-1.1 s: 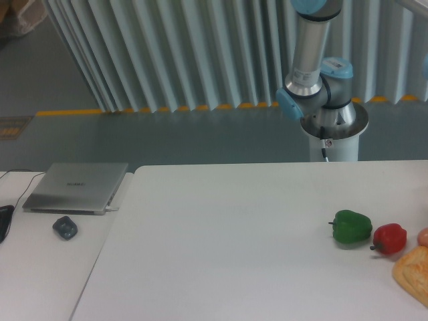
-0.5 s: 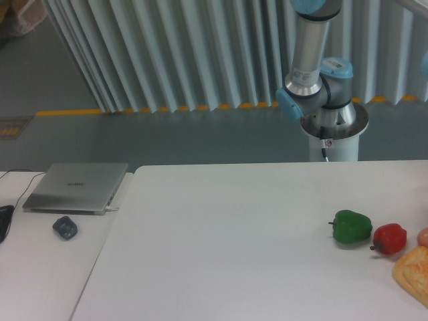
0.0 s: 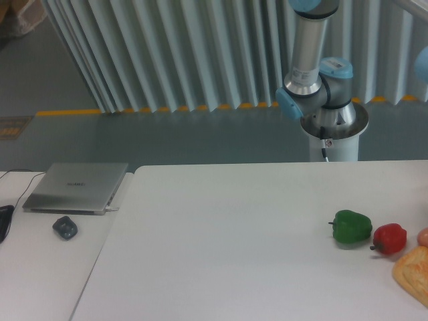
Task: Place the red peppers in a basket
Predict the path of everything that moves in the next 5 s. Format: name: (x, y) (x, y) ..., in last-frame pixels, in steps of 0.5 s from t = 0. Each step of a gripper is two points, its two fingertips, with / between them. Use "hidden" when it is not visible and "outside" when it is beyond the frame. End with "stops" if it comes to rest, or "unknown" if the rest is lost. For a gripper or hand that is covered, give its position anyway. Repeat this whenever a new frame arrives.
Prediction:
gripper: outside outside/(415, 197) outside/(402, 208) (408, 242)/(377, 218) (409, 242)/(378, 219) (405, 246)/(375, 222) (402, 246)/(377, 226) (398, 242)/(385, 232) outside outside outside

